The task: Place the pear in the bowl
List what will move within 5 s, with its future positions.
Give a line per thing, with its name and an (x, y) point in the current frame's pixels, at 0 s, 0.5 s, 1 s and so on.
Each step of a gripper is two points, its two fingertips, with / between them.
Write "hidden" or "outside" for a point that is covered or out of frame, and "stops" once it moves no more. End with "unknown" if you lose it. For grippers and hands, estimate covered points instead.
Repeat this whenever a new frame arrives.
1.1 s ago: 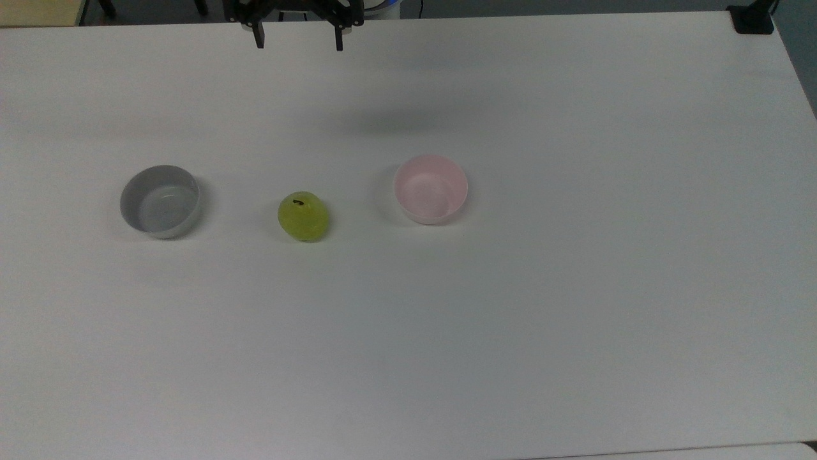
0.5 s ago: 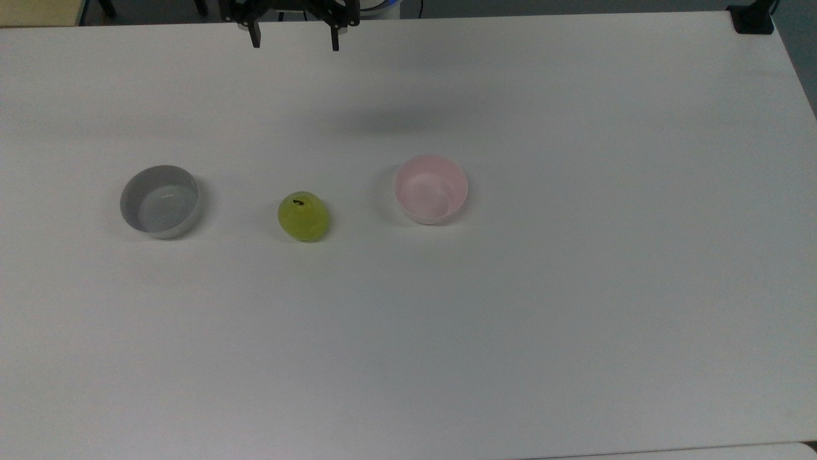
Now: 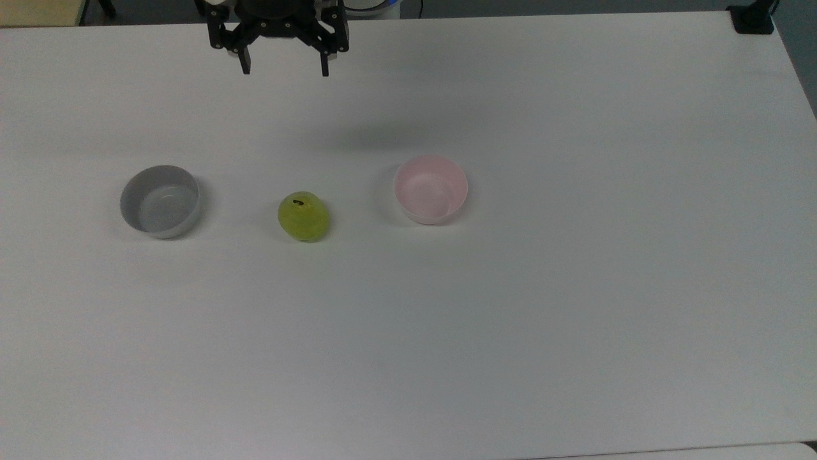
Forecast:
green pear: (304, 216) (304, 216) (304, 216) (304, 216) (303, 218) (297, 202) (284, 151) (319, 129) (379, 125) (429, 128) (427, 159)
gripper: (249, 69)/(324, 72) (244, 139)/(313, 135) (259, 184)/(320, 178) (268, 209)/(325, 202) (277, 215)/(322, 208) (272, 211)/(320, 205) (253, 149)/(308, 144) (248, 127)/(306, 123) (364, 126)/(417, 118) (408, 124)/(458, 116) (408, 158)/(454, 150)

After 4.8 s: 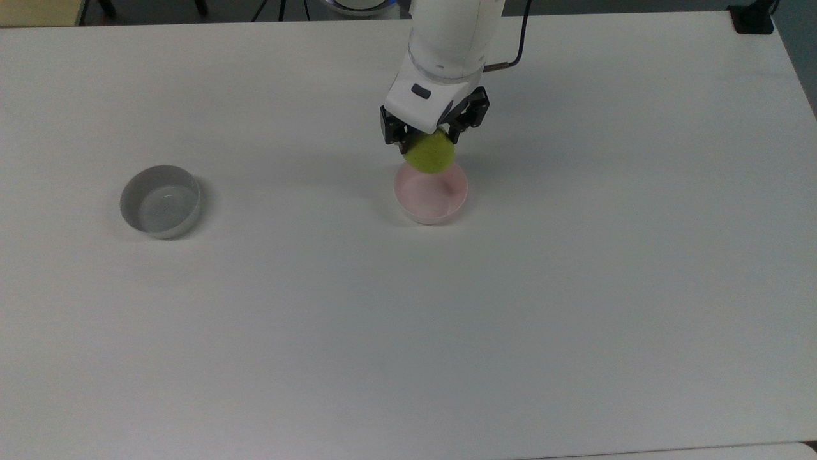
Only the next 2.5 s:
green pear: (429, 148) (426, 172) (426, 178) (425, 183) stops
gripper: (409, 147)/(456, 138) (404, 172)/(449, 166) (406, 173)/(452, 166) (402, 173)/(457, 165) (396, 156)/(455, 150) (332, 83)/(401, 84)

